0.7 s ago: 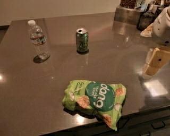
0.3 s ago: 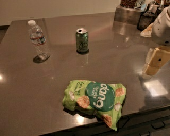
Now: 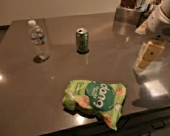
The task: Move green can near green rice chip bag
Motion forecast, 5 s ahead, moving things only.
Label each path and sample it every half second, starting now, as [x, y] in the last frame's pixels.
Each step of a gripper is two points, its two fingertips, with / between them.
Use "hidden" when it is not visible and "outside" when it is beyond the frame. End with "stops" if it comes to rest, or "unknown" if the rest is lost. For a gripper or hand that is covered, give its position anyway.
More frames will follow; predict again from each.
green soda can: [82, 40] [82, 40] [82, 40] [82, 40] [82, 40] [82, 40] [82, 40] [83, 39] [83, 41] [83, 45] [84, 52]
robot gripper: [138, 70]/[136, 31] [122, 59]/[125, 27] [108, 52]/[114, 24] [95, 47]/[104, 23] [82, 42]/[95, 22] [79, 42]/[91, 24] [76, 42]/[86, 27] [77, 39]/[83, 30] [77, 40]/[83, 31] [77, 45]/[83, 35] [78, 53]/[84, 42]

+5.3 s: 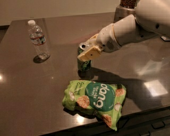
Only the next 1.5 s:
green soda can: [85, 57] [86, 60] [87, 64] [88, 66]
robot gripper: [79, 58]/[85, 46] [80, 62]/[86, 50] [82, 66]/[86, 53] [83, 69]/[87, 56]

